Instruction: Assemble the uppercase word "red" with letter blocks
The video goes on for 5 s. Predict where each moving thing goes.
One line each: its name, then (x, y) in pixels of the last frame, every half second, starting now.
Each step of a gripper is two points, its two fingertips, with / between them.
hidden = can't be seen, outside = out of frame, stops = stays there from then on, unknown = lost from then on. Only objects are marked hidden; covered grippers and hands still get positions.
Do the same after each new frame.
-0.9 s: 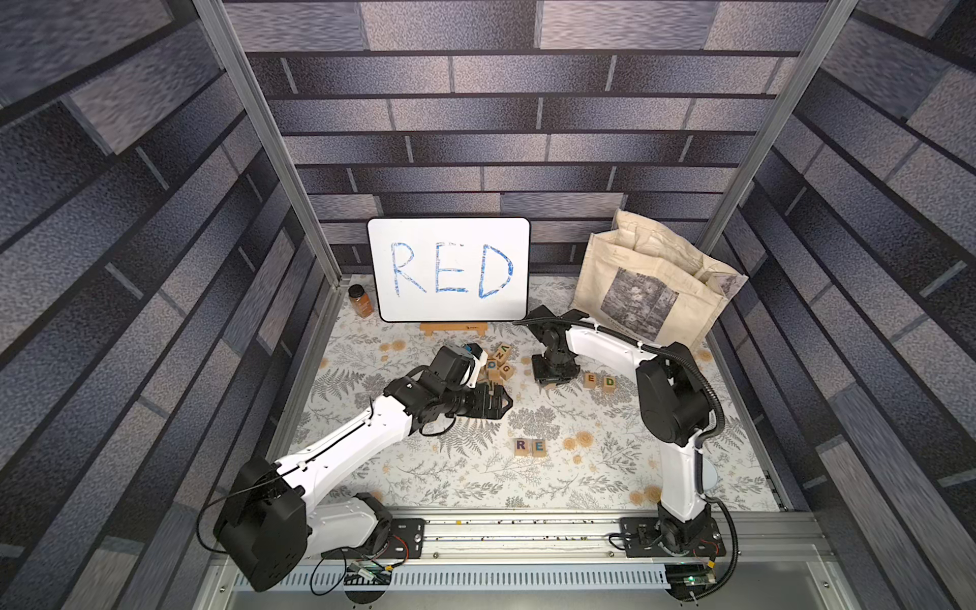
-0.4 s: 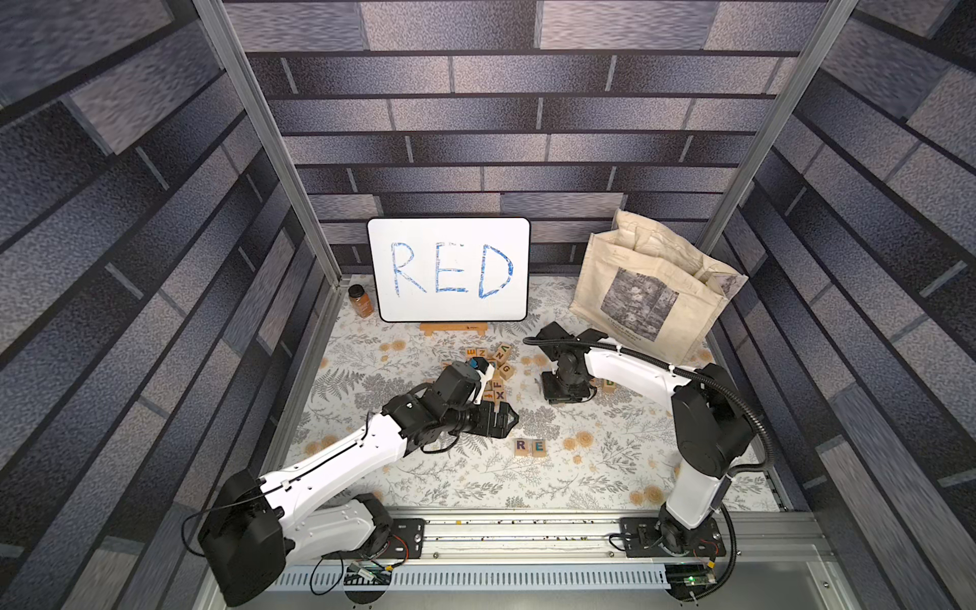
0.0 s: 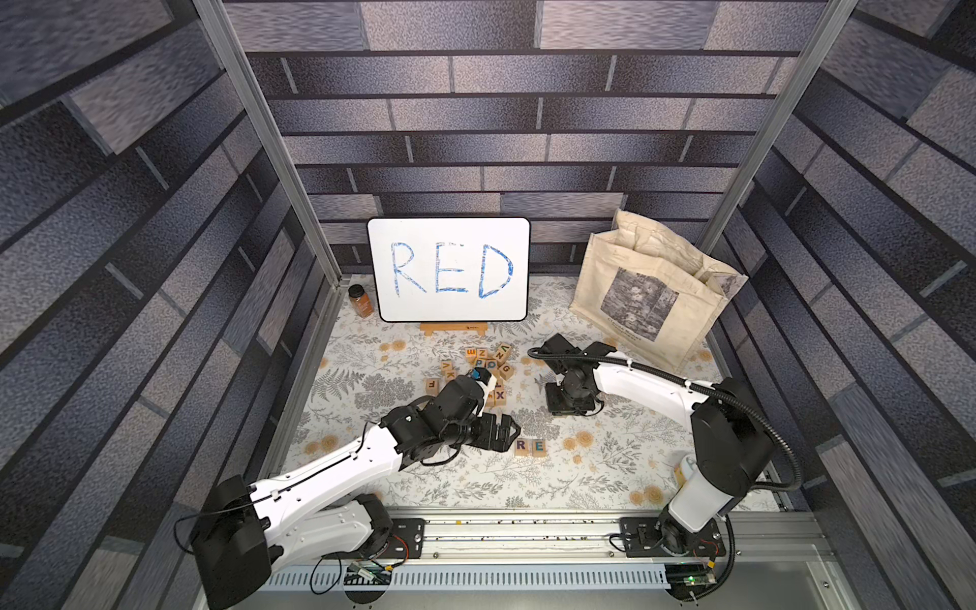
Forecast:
robot's left gripper: (484, 424)/(519, 431) (483, 434)/(519, 443) (483, 439)/(519, 449) (479, 442)/(515, 451) (477, 443)/(514, 452) (475, 444)/(512, 453) (475, 444)/(512, 453) (475, 445)/(512, 454) (475, 445)/(512, 454) (473, 441)/(510, 449) (447, 409)/(484, 411)
robot's right gripper: (554, 413)/(565, 413) (558, 429)/(569, 429) (556, 440)/(568, 441) (554, 452)/(566, 452) (554, 453)/(565, 454) (549, 452)/(561, 451) (551, 450)/(566, 449) (552, 449)/(566, 448) (552, 449)/(565, 449) (550, 447)/(567, 447) (534, 428)/(574, 426)

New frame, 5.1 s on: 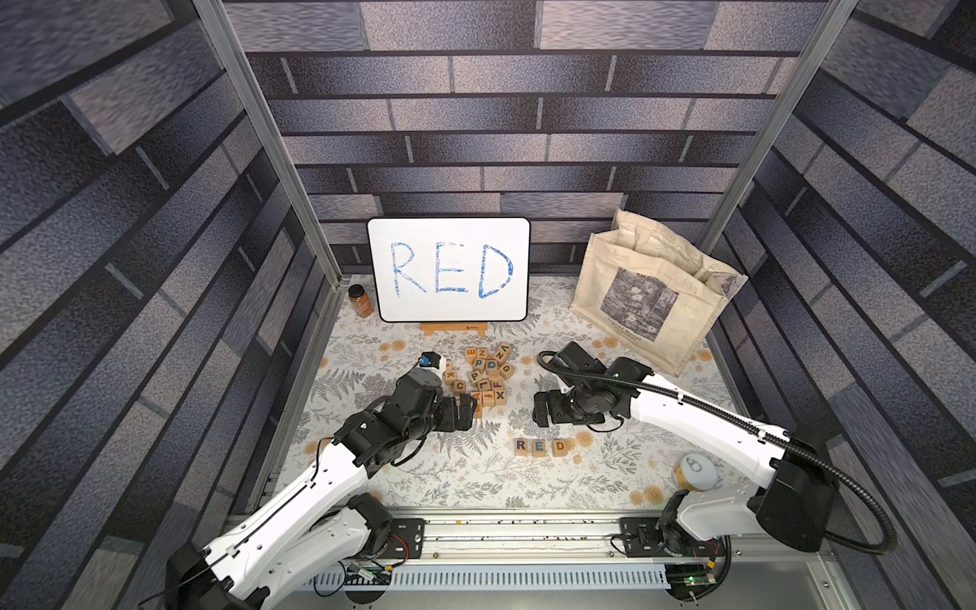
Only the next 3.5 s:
robot's left gripper: (437, 402)/(476, 403) (391, 378)/(430, 371) (366, 377)/(404, 367) (369, 374)/(405, 366) (366, 361)/(401, 353) stops
robot's right gripper: (535, 417)/(573, 416) (557, 381)/(594, 380) (586, 359)/(619, 362) (601, 355)/(632, 358) (613, 361)/(647, 364) (620, 353)/(654, 357) stops

